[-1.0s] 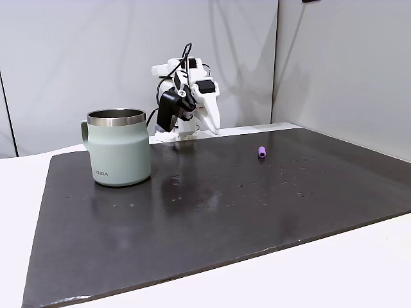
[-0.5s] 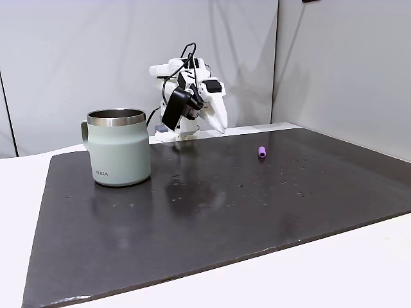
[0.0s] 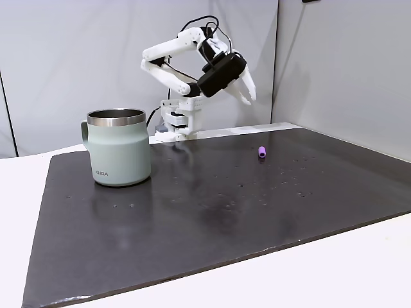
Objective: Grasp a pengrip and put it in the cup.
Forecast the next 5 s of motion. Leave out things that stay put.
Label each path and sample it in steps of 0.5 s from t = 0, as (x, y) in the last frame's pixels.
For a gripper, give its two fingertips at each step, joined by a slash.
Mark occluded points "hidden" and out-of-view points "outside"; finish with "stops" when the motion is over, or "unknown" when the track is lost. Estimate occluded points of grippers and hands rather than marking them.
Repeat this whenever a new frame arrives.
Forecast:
purple pen grip: (262, 152) (262, 152) (262, 152) (262, 152) (259, 150) (256, 147) (252, 144) (204, 114) (157, 83) (116, 62) (105, 79)
white robot gripper: (250, 105)/(254, 100) (265, 112)/(270, 100) (259, 126)/(273, 120) (254, 140)/(275, 139) (252, 143)/(270, 142) (250, 146)/(264, 145) (248, 149)/(258, 148) (200, 118)/(209, 116) (152, 88)/(160, 85) (111, 67)/(119, 63) (102, 84)/(112, 79)

